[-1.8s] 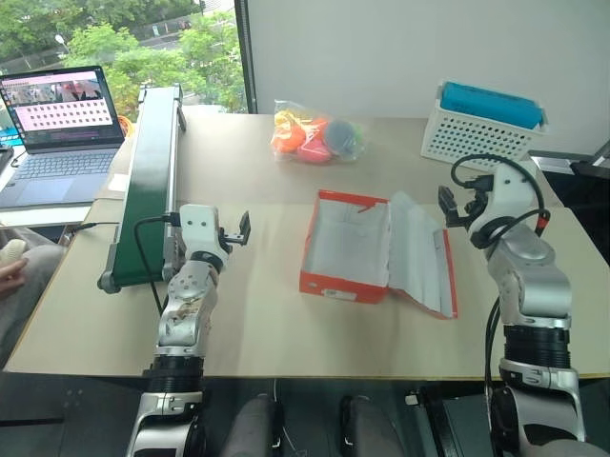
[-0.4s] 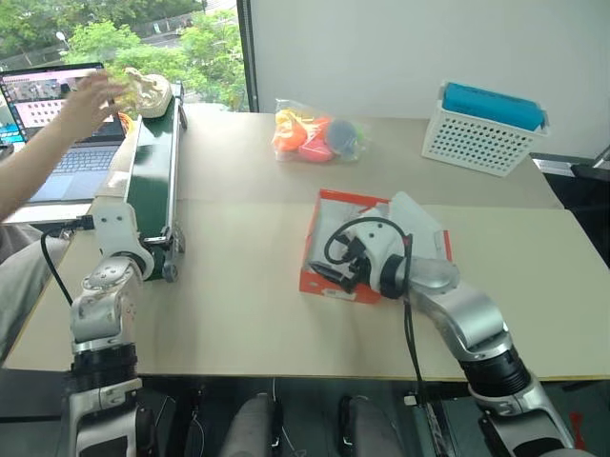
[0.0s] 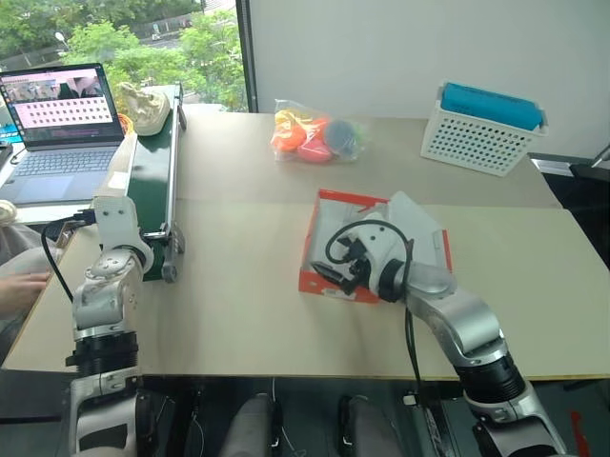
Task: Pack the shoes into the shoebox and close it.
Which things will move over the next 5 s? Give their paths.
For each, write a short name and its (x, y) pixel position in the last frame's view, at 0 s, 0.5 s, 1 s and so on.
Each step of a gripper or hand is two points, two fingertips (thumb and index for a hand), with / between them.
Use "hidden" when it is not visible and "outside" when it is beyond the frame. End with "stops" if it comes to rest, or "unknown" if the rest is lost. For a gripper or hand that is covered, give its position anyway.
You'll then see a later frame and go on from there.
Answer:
cream shoe with bow: (148, 109) (144, 130) (139, 156) (136, 185) (144, 205) (208, 174) (279, 184) (295, 189) (297, 180) (300, 175) (343, 227)
left gripper: (116, 212)/(164, 223) (101, 215)/(151, 226) (100, 215)/(151, 226) (100, 216)/(152, 226) (125, 215)/(167, 224) (200, 192)/(233, 193) (265, 208)/(295, 213) (281, 213)/(310, 219) (280, 205)/(311, 211) (274, 206)/(316, 220) (278, 218)/(312, 241)
right gripper: (310, 264)/(335, 238) (309, 261)/(335, 237) (311, 260)/(338, 237) (313, 259)/(341, 237) (316, 254)/(345, 234) (313, 235)/(343, 218) (312, 188)/(331, 203) (309, 178)/(321, 196) (315, 180)/(321, 193) (319, 171)/(324, 183) (363, 221)/(367, 226)
human hand: (40, 275)/(51, 274) (12, 268)/(41, 285) outside outside outside outside outside outside outside outside outside

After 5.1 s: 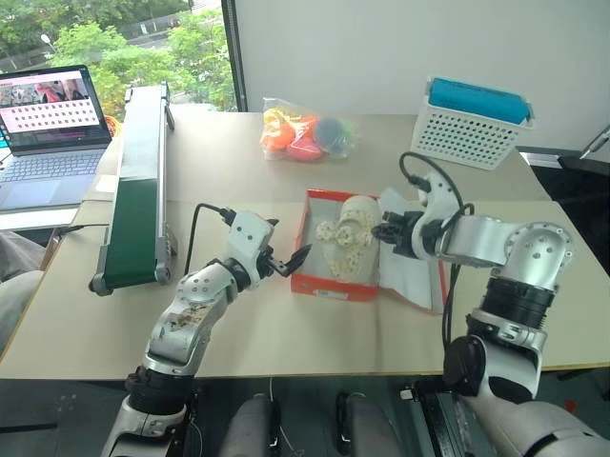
red shoebox: (358, 248) (364, 252) (365, 255) stops
cream shoe with bow: (352, 237) (358, 249) (356, 257) stops
cream shoe with bow: hidden hidden hidden hidden (107, 82) (148, 94) (149, 116) (146, 137) (144, 162) (140, 186) (136, 203)
left gripper: (278, 220)/(312, 245) (280, 224)/(311, 249) (269, 217)/(301, 242) (199, 207)/(240, 220) (142, 200)/(190, 205) (140, 205)/(187, 211) (138, 204)/(185, 211) (139, 199)/(186, 205) (140, 189)/(188, 195) (133, 190)/(181, 198) (131, 203)/(165, 212)
right gripper: (372, 230)/(376, 235) (363, 231)/(367, 236) (354, 223)/(359, 225) (320, 248)/(335, 229) (291, 270)/(313, 235) (287, 269)/(310, 236) (286, 267)/(310, 235) (290, 263)/(314, 233) (294, 260)/(319, 231) stops
human hand: outside outside outside outside (113, 90)/(128, 89) (45, 142)/(59, 139) (8, 185)/(16, 182) (37, 194)/(35, 185) (54, 193)/(49, 183) (48, 194)/(38, 184) (50, 194)/(41, 186)

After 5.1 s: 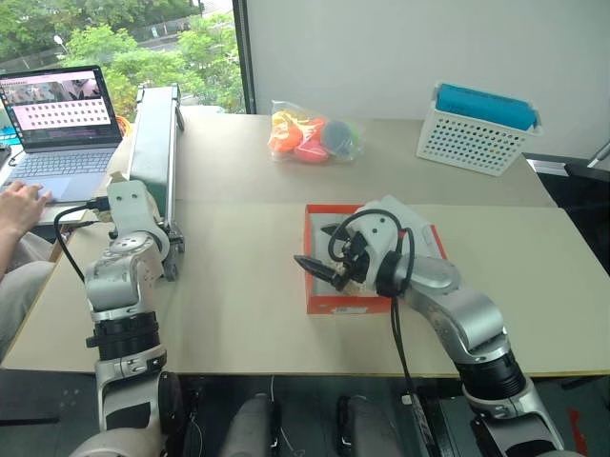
red shoebox: (369, 256) (369, 256) (369, 256) (369, 256) (364, 256) (364, 256) (364, 256) (368, 267) (373, 278) (384, 290) (401, 306)
cream shoe with bow: (359, 258) (359, 258) (359, 258) (359, 258) (355, 258) (355, 258) (355, 258) (363, 270) (375, 282) (387, 296) (400, 312)
cream shoe with bow: (135, 206) (135, 206) (190, 184) (259, 157) (294, 171) (296, 179) (297, 177) (326, 208) (360, 242) (388, 269) (398, 284)
left gripper: (131, 206)/(162, 215) (138, 204)/(158, 213) (196, 191)/(212, 195) (268, 175)/(280, 172) (302, 189)/(314, 185) (307, 192)/(318, 188) (297, 188)/(335, 194) (275, 214)/(309, 218) (247, 242)/(275, 245) (220, 271)/(246, 273) (203, 294)/(230, 297)
right gripper: (294, 256)/(320, 228) (294, 255)/(320, 228) (300, 209)/(323, 203) (308, 150)/(326, 174) (305, 164)/(319, 189) (309, 169)/(313, 179) (310, 170)/(313, 179) (339, 205)/(342, 209) (374, 240)/(378, 239) (399, 274)/(404, 269) (405, 291)/(410, 287)
human hand: (51, 194)/(43, 187) (56, 198)/(50, 189) (57, 198)/(51, 189) (56, 198)/(51, 189) (52, 198)/(45, 188) (53, 191)/(46, 180) (54, 195)/(46, 183) (57, 209)/(46, 199) (58, 222)/(46, 212) (61, 229)/(49, 219) (58, 226)/(51, 215)

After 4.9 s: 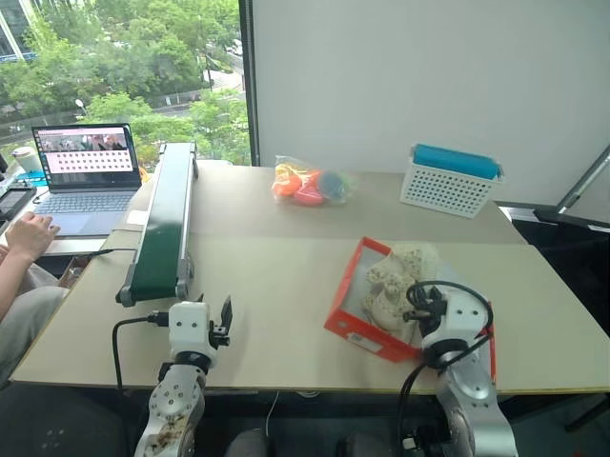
red shoebox: (400, 306) (406, 308) (400, 294) (391, 281) (381, 268) (378, 265) (377, 265) (376, 263) (376, 263) (377, 264) (373, 268)
cream shoe with bow: (400, 312) (401, 312) (396, 296) (386, 283) (377, 269) (375, 266) (375, 265) (372, 264) (373, 264) (374, 266) (370, 270)
cream shoe with bow: (400, 285) (387, 283) (373, 269) (354, 248) (335, 226) (336, 200) (344, 183) (351, 212) (351, 233) (359, 245) (345, 258)
left gripper: (203, 293)/(230, 295) (204, 299)/(230, 303) (212, 276)/(238, 279) (221, 248)/(247, 252) (231, 221)/(256, 226) (238, 205)/(263, 211) (242, 204)/(266, 211) (253, 215)/(275, 226) (262, 228)/(278, 246) (266, 239)/(278, 262) (268, 241)/(280, 263)
right gripper: (407, 292)/(413, 288) (396, 285)/(401, 280) (385, 267)/(391, 264) (365, 243)/(369, 240) (344, 220)/(348, 216) (343, 192)/(346, 197) (356, 170)/(358, 177) (364, 197)/(365, 203) (364, 216)/(365, 221) (372, 225)/(374, 227) (353, 243)/(360, 227)
human hand: (59, 228)/(51, 217) (55, 218)/(48, 208) (46, 217)/(37, 207) (41, 213)/(31, 202) (35, 208)/(26, 198) (31, 204)/(21, 195) (30, 204)/(20, 195) (26, 207)/(16, 197) stops

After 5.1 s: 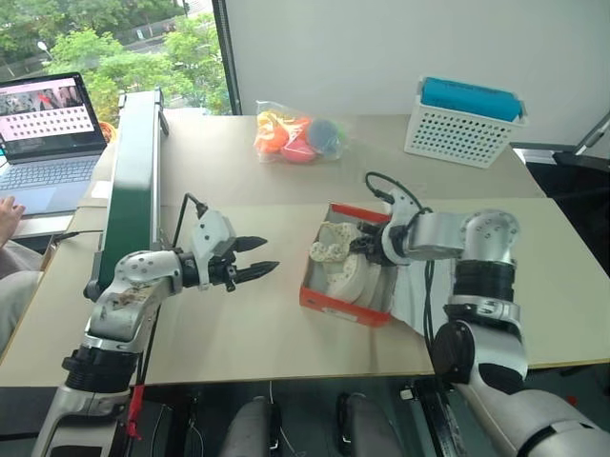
red shoebox: (373, 269) (377, 269) (381, 269) (389, 271) (391, 271) (391, 271) (412, 258) (390, 260) (382, 263) stops
cream shoe with bow: (369, 271) (375, 271) (382, 270) (393, 271) (396, 272) (396, 272) (396, 265) hidden hidden hidden hidden
cream shoe with bow: (342, 261) (345, 261) (348, 261) (356, 263) (358, 263) (358, 263) (360, 266) hidden hidden hidden hidden
left gripper: (268, 241)/(280, 263) (271, 241)/(284, 263) (275, 242)/(287, 263) (278, 243)/(290, 265) (282, 245)/(293, 267) (285, 247)/(295, 268) (291, 248)/(301, 270) (290, 245)/(301, 268) (289, 246)/(299, 268) (274, 235)/(290, 252) (226, 228)/(249, 233)
right gripper: (349, 247)/(357, 227) (351, 235)/(358, 224) (352, 224)/(359, 221) (358, 234)/(364, 238) (405, 378)/(411, 383) (430, 338)/(436, 336) (526, 285)/(534, 285) (416, 264)/(422, 267) (356, 247)/(359, 254) (370, 246)/(375, 249) (460, 229)/(469, 218)
human hand: (24, 207)/(13, 197) (26, 207)/(16, 197) (29, 207)/(18, 197) (36, 202)/(27, 192) (39, 199)/(29, 189) (40, 199)/(30, 189) (36, 205)/(26, 194) stops

